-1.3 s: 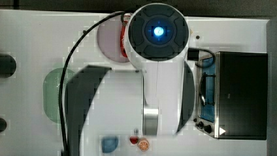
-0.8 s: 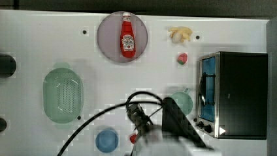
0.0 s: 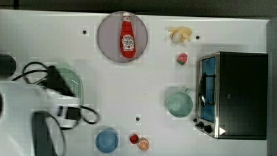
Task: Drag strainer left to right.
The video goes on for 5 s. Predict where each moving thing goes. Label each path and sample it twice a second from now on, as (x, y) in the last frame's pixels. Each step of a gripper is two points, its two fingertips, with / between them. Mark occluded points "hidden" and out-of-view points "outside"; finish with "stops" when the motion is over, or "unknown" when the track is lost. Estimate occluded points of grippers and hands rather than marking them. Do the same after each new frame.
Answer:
green oval strainer: (63, 95) (63, 95) (63, 95) (63, 95) (64, 95) (67, 93) (75, 93) (86, 94) (99, 92) (115, 90) (133, 92)
gripper: (73, 115)/(58, 92) (42, 118)/(34, 97) (55, 106)/(52, 87) (70, 100)/(69, 82) (76, 101)/(76, 83) (80, 99)/(81, 82) (87, 100)/(89, 82) (100, 102)/(101, 85) (113, 99)/(113, 82) (128, 96)/(128, 79) (145, 99)/(145, 82)

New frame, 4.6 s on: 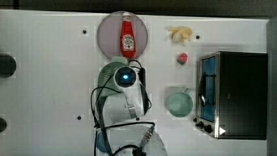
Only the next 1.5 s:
green oval strainer: (117, 90) (135, 92) (141, 93) (149, 93)
gripper: (130, 97)/(130, 80) (147, 99)/(146, 82) (153, 100)/(153, 83) (161, 99)/(161, 82)

